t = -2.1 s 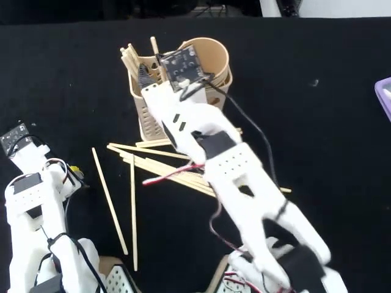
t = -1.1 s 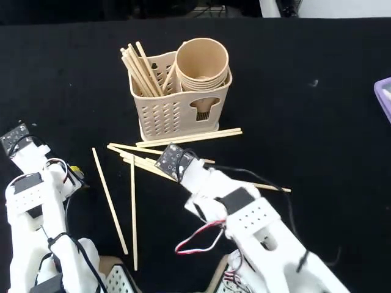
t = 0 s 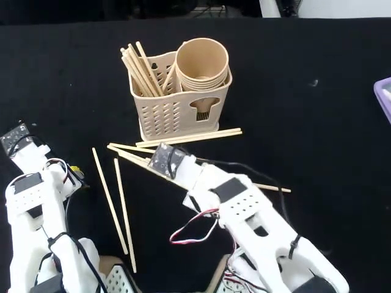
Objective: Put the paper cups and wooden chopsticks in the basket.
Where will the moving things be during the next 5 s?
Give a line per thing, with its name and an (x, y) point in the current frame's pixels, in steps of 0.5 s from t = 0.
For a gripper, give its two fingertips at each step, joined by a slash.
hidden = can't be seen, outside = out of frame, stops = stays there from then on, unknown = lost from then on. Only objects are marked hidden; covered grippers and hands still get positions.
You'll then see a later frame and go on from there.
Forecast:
wooden chopstick: (157, 167) (158, 164) (161, 162) (155, 173) stops
wooden chopstick: (170, 175) (170, 175) (183, 171) (191, 186) (189, 195) (188, 199) (187, 199) (185, 199) (183, 190) (178, 172) (168, 62)
wooden chopstick: (171, 179) (171, 179) (181, 173) (188, 187) (185, 199) (184, 203) (183, 203) (182, 203) (180, 193) (175, 174) (164, 65)
right gripper: (194, 194)/(205, 179) (200, 195)/(210, 180) (211, 195)/(219, 183) (221, 203)/(229, 188) (210, 211)/(218, 197) (201, 215)/(209, 201) (198, 215)/(205, 203) (198, 213)/(202, 205) (199, 204)/(203, 197) (198, 190)/(203, 184) (178, 101)/(188, 93)

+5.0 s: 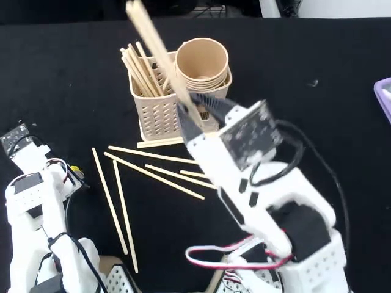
wooden chopstick: (125, 217) (125, 217) (125, 217) (125, 217) (125, 217) (125, 217) (125, 217) (125, 217) (125, 217) (121, 216) (116, 215)
wooden chopstick: (168, 62) (161, 35) (155, 17) (153, 26) (155, 49) (150, 82) stops
wooden chopstick: (164, 65) (156, 37) (150, 18) (148, 27) (151, 54) (150, 103) stops
left gripper: (56, 187)/(61, 183) (56, 187)/(61, 183) (56, 187)/(61, 183) (56, 187)/(61, 183) (56, 187)/(61, 183) (56, 187)/(61, 183) (81, 188)/(95, 184) (101, 190)/(122, 187) (98, 196)/(123, 192) (101, 197)/(119, 194) (105, 197)/(114, 195)
right gripper: (178, 101)/(188, 93) (150, 38)/(164, 31) (142, 10)/(156, 4) (143, 29)/(156, 26) (148, 42)/(161, 40) (151, 44)/(175, 37) (198, 110)/(220, 104) (235, 164)/(255, 159) (233, 168)/(252, 163) stops

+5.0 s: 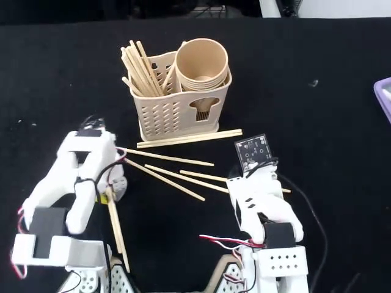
wooden chopstick: (110, 201) (87, 192) (116, 190) (129, 187) (129, 187) (129, 187) (129, 187) (128, 188) (130, 196) (131, 190) (134, 139)
wooden chopstick: (116, 215) (149, 185) (145, 184) (146, 183) (145, 184) (144, 184) (144, 184) (139, 187) (128, 191) (127, 186) (132, 136)
left gripper: (105, 197)/(114, 195) (73, 176)/(80, 173) (102, 178)/(109, 175) (99, 177)/(105, 172) (53, 177)/(59, 173) (23, 195)/(28, 190) stops
right gripper: (233, 168)/(252, 164) (233, 169)/(252, 164) (229, 171)/(248, 165) (223, 174)/(241, 167) (191, 188)/(206, 175) (155, 203)/(167, 186) (133, 201)/(150, 181) (134, 200)/(148, 186) (134, 204)/(141, 196) (135, 198)/(140, 193) (144, 154)/(150, 149)

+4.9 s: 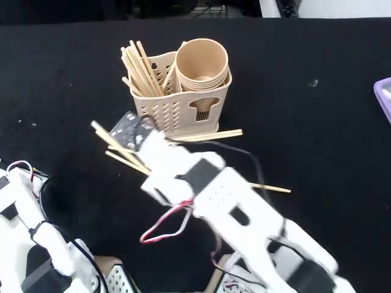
wooden chopstick: (137, 164) (123, 42) (140, 37) (144, 54) (148, 72) (151, 83) stops
wooden chopstick: (134, 161) (122, 38) (139, 32) (151, 49) (162, 66) (169, 76) stops
wooden chopstick: (155, 177) (155, 177) (155, 177) (155, 177) (155, 177) (155, 177) (155, 177) (155, 177) (155, 177) (154, 180) (148, 190)
wooden chopstick: (199, 182) (199, 182) (199, 182) (199, 182) (199, 182) (199, 182) (199, 184) (199, 186) (200, 184) (199, 183) (189, 163)
wooden chopstick: (236, 181) (236, 181) (236, 181) (236, 181) (236, 181) (236, 181) (236, 181) (236, 181) (236, 181) (234, 189) (225, 176)
right gripper: (147, 176)/(152, 171) (132, 68)/(142, 61) (131, 29)/(141, 24) (157, 90)/(167, 81) (183, 152)/(194, 139) (204, 191)/(214, 174) (219, 193)/(225, 175) (226, 196)/(230, 176) (223, 195)/(227, 177) (221, 191)/(224, 184) (213, 175)/(217, 169)

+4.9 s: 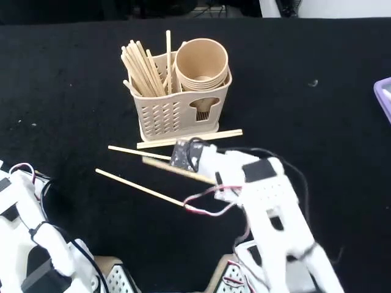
wooden chopstick: (198, 178) (153, 104) (147, 52) (149, 46) (157, 71) (160, 81) stops
wooden chopstick: (233, 186) (191, 136) (161, 78) (157, 62) (170, 74) (175, 79) stops
right gripper: (222, 186)/(225, 180) (178, 132)/(188, 123) (150, 67)/(162, 60) (141, 45)/(157, 36) (146, 53)/(165, 40) (212, 86)/(240, 80) (248, 128)/(271, 122) (246, 139)/(263, 134) (250, 132)/(269, 137) (243, 130)/(261, 136) (238, 133)/(255, 139)

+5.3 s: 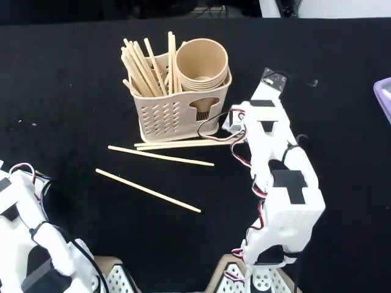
wooden chopstick: (161, 156) (161, 156) (161, 156) (161, 156) (161, 156) (160, 160) (159, 163) (159, 163) (158, 165) (156, 174) (153, 185)
wooden chopstick: (187, 142) (185, 150) (184, 151) (184, 152) (184, 154) (185, 158) (186, 162) (186, 162) (186, 161) (186, 167) (185, 175)
wooden chopstick: (189, 145) (189, 154) (189, 156) (189, 157) (189, 158) (189, 162) (189, 166) (189, 166) (189, 165) (189, 170) (188, 178)
right gripper: (237, 140)/(252, 145) (237, 161)/(250, 164) (234, 165)/(243, 162) (231, 169)/(237, 161) (229, 173)/(231, 161) (231, 177)/(233, 167) (232, 181)/(234, 173) (220, 185)/(223, 172) (216, 175)/(218, 167) (222, 178)/(225, 172) (224, 184)/(226, 177)

